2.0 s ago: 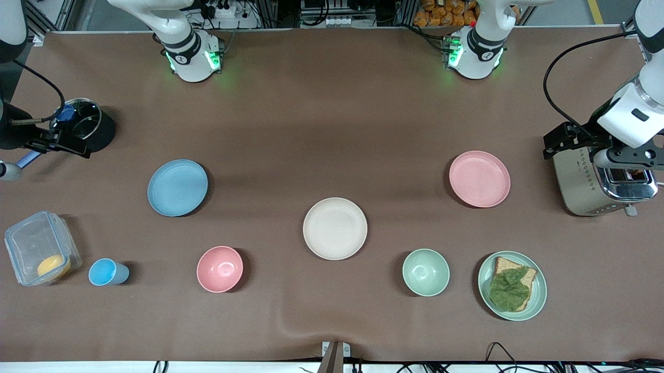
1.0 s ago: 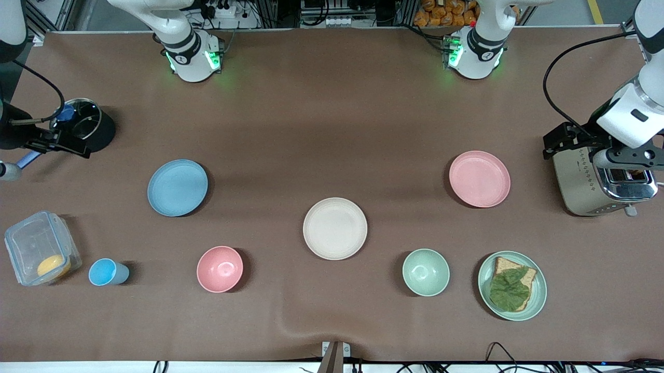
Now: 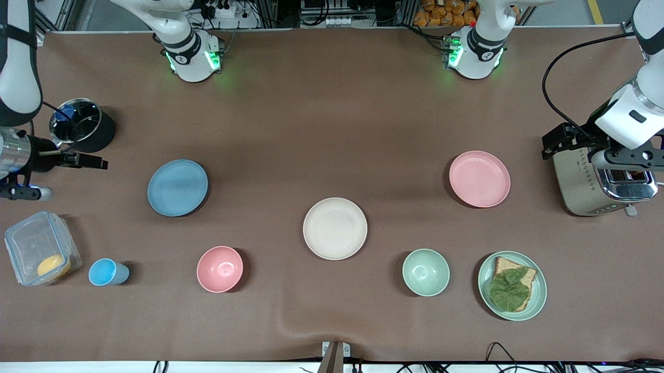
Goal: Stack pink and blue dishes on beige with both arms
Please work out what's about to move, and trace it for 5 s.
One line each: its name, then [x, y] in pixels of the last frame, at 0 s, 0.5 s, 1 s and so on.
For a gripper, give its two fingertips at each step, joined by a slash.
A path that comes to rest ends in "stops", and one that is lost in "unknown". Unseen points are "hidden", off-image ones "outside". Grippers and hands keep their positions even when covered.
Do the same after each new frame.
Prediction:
pink plate: [479, 178] [479, 178] [479, 178] [479, 178] [479, 178] [479, 178] [479, 178] [479, 178] [475, 179] [433, 190] [392, 201]
robot's left gripper: [545, 157]/[587, 159] [545, 157]/[586, 159] [544, 157]/[586, 159] [544, 156]/[586, 159] [514, 169]/[550, 172] [493, 185]/[523, 186] [492, 178]/[519, 181] [496, 180]/[520, 185] [500, 182]/[507, 183] [497, 187]/[498, 187] [435, 192]/[437, 193]
robot's right gripper: [74, 163]/[105, 165] [106, 172]/[129, 171] [132, 182]/[151, 180] [142, 184]/[161, 181] [151, 184]/[165, 181] [162, 184]/[162, 184] [160, 184]/[161, 184] [159, 184]/[159, 184] [157, 185]/[157, 185] [154, 186]/[154, 186] [151, 189]/[151, 189]

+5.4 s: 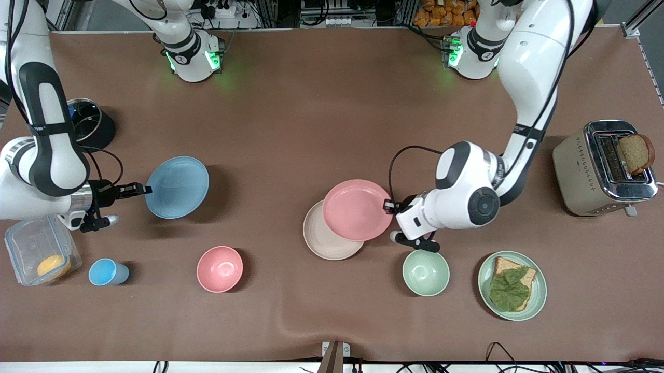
blue plate: [176, 188] [177, 188] [178, 189] [186, 189] [204, 194] [252, 202] [292, 219] [316, 225] [325, 225] [330, 226] [331, 228]
pink plate: [358, 210] [348, 228] [335, 223] [333, 227] stops
robot's left gripper: [386, 212]/[388, 212] [376, 229]/[378, 229] [362, 224]/[364, 225] [355, 220]/[365, 224] [387, 221]/[415, 232] [465, 206]/[502, 215] [511, 171]/[553, 178] [564, 162]/[605, 161] [560, 157]/[601, 156] [548, 155]/[589, 156] [549, 155]/[591, 156]
robot's right gripper: [150, 190]/[150, 189] [150, 190]/[151, 190] [151, 191]/[151, 190] [157, 190]/[158, 190] [169, 191]/[170, 191] [220, 193]/[221, 193] [267, 208]/[268, 208] [289, 213]/[290, 214] [300, 212]/[300, 213] [302, 213]/[306, 214] [286, 218]/[307, 224]

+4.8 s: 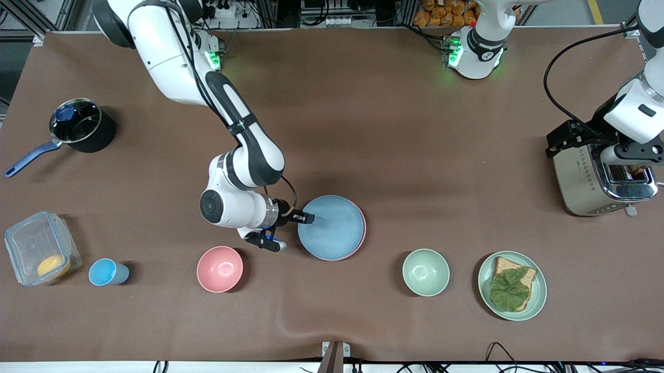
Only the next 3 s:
robot's right gripper: [299, 214]/[313, 218] [247, 217]/[271, 223] [158, 212]/[184, 214] [108, 201]/[140, 202] [62, 162]/[99, 163] [54, 151]/[92, 152] [55, 151]/[93, 152]

